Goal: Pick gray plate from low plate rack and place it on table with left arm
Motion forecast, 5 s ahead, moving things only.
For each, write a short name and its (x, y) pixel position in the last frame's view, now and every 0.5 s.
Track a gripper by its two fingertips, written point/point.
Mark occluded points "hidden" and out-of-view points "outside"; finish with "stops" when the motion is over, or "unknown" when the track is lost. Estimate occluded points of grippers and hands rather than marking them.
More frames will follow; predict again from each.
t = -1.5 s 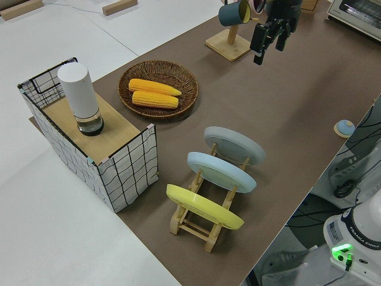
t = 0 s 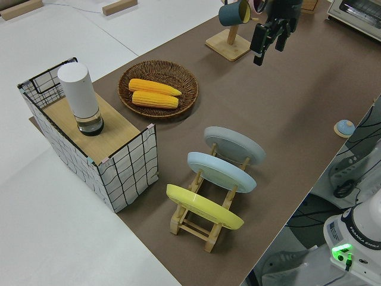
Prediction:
gray plate: (235, 147) (235, 147) (235, 147) (235, 147) (235, 147) (235, 146) (235, 145) (236, 139) (235, 125) (238, 109) (248, 89)
black robot gripper: (258, 64)/(279, 50) (247, 92)/(266, 77) (236, 119)/(253, 103) (230, 141)/(246, 124) (228, 152)/(243, 135) (228, 156)/(240, 141) (230, 152)/(237, 144) (231, 145)/(235, 141) (232, 130)/(236, 126) (237, 113)/(240, 109) (248, 94)/(251, 89)

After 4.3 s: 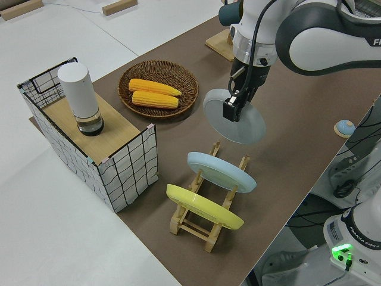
gray plate: (235, 116) (245, 93) (256, 81) (267, 70) (277, 63) (276, 78) (276, 94) (275, 105) (273, 109) (271, 113) (268, 116)
black robot gripper: (233, 120)/(236, 117) (245, 97)/(248, 93) (255, 88)/(258, 84) (265, 80)/(267, 75) (273, 75)/(275, 70) (271, 90)/(273, 85) (268, 105)/(270, 100) (267, 115)/(269, 110) (265, 119)/(267, 114) (260, 125)/(269, 115) (251, 124)/(270, 108)

